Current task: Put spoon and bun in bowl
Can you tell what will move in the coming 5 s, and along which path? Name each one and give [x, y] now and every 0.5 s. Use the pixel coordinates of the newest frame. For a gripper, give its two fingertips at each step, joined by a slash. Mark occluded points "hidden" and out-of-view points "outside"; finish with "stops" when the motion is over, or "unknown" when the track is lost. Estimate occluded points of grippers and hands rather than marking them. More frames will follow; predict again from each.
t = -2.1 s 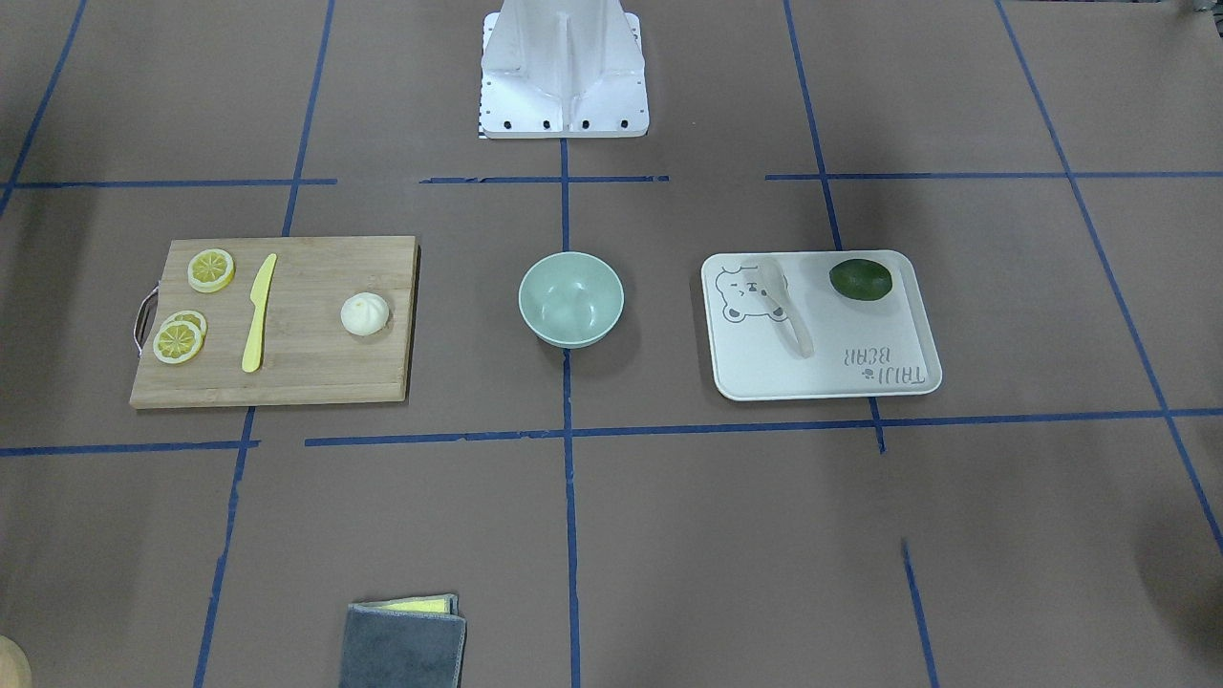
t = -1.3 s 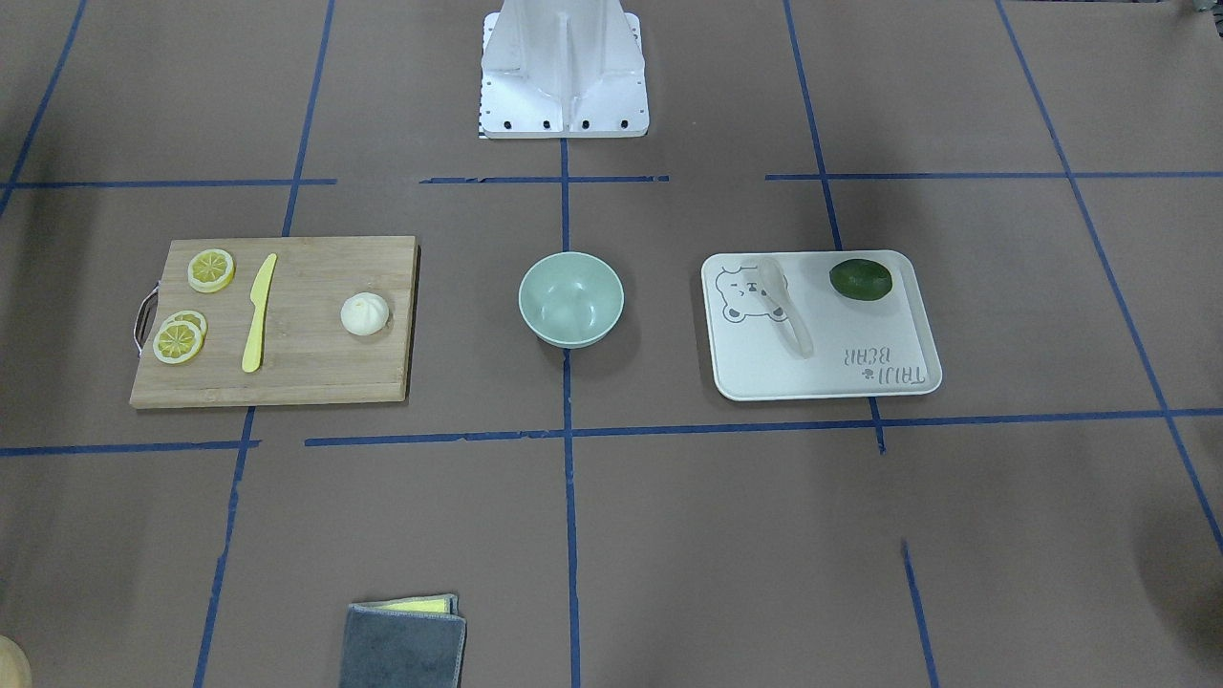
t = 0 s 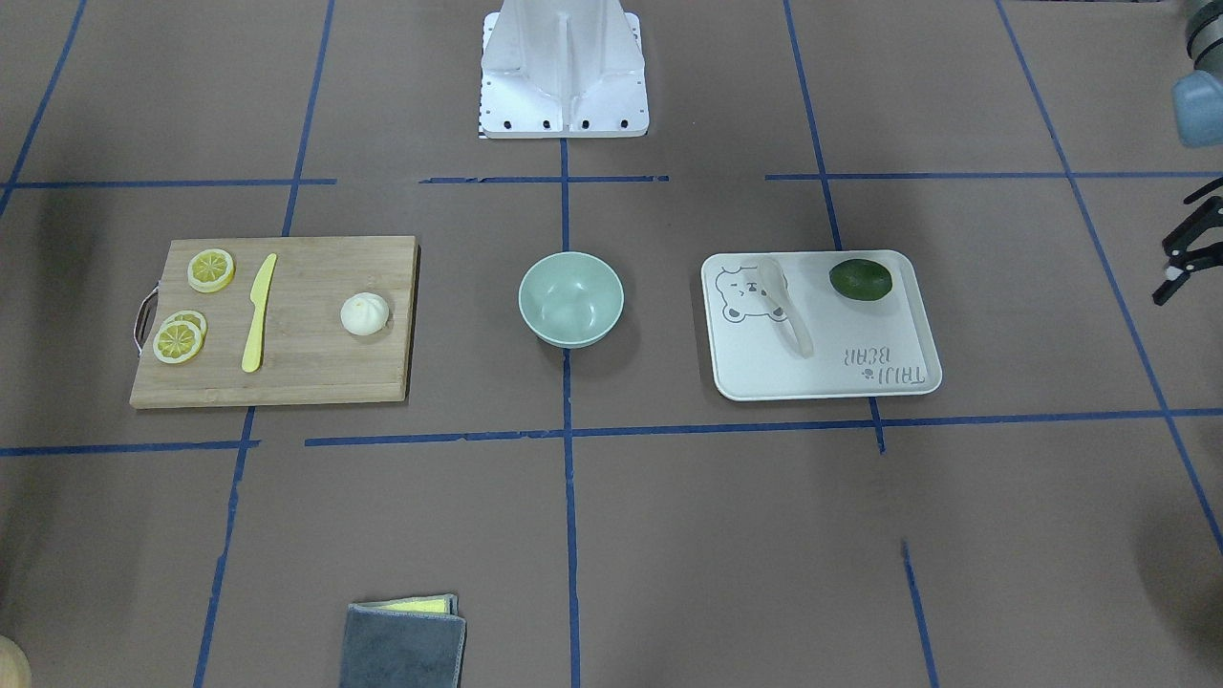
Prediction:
white spoon: [785, 306] [785, 306] [785, 306] [785, 306] [785, 306] [785, 306] [767, 305] [735, 304] [667, 305] [634, 311] [602, 317]
robot's left gripper: [1165, 353]/[1083, 313] [1006, 346]/[932, 322] [891, 334]/[835, 333] [830, 326]/[793, 331] [818, 328]/[784, 332] [805, 334]/[792, 336] [800, 332]/[789, 334] [756, 332]/[744, 335] [670, 334]/[658, 339] [612, 329]/[601, 334] [614, 322]/[592, 332]

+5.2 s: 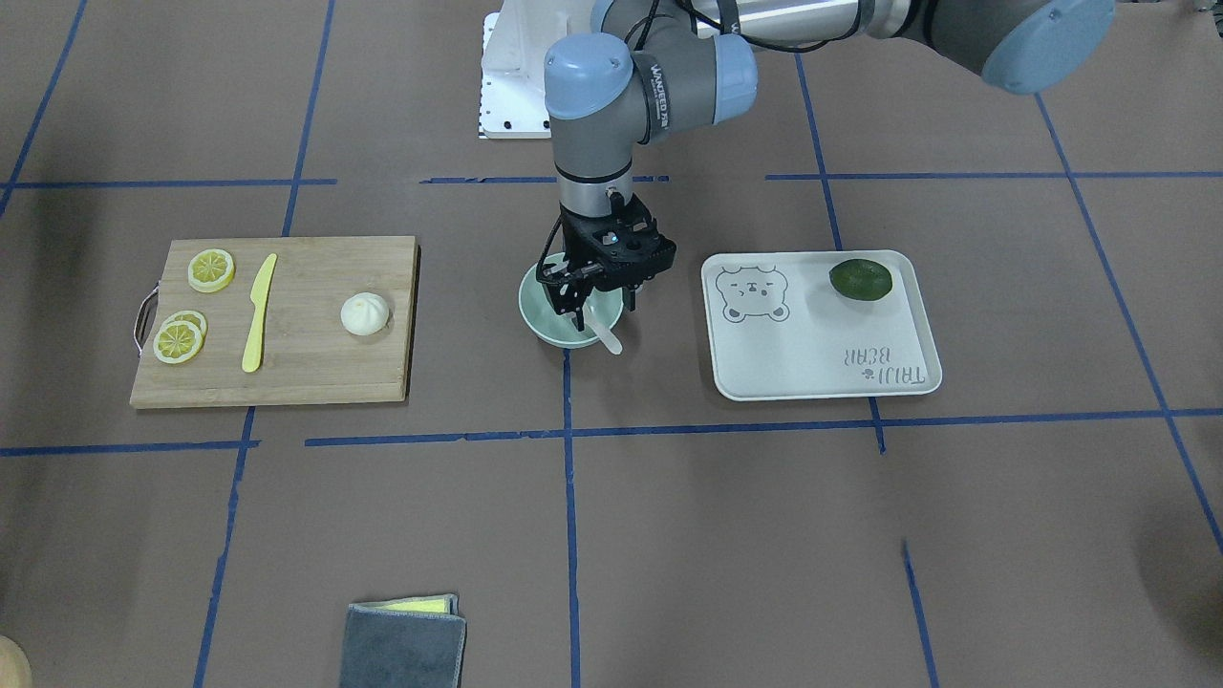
robot's left gripper: [628, 310]/[584, 326] [726, 302]/[652, 302] [965, 350]/[878, 327] outside/[1198, 339] outside outside stops
robot's right gripper: outside outside outside [55, 320]/outside [248, 269]/[162, 295] [339, 254]/[261, 270] [373, 268]/[303, 284] [393, 294]/[327, 310] [400, 305]/[340, 319] [410, 313]/[357, 326] [403, 317]/[358, 328]

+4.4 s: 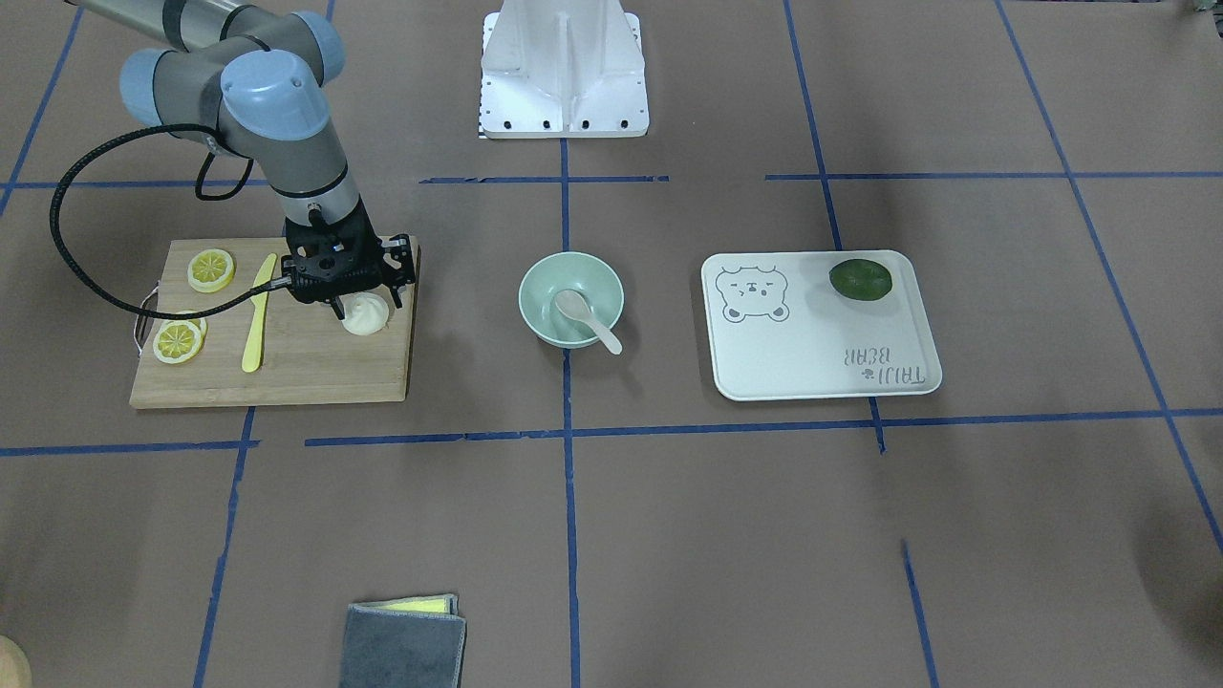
white round bun: [365, 313] [366, 313] [366, 313] [397, 306] [462, 292] [557, 294] stops
robot's right gripper: [410, 312]/[356, 325] [405, 317]/[357, 328] [397, 319]/[365, 327] [401, 318]/[396, 319] [480, 294]/[475, 295] [575, 294]/[571, 294] [583, 303]/[570, 303] [603, 298]/[547, 299] [458, 352]/[378, 367] [66, 406]/outside outside

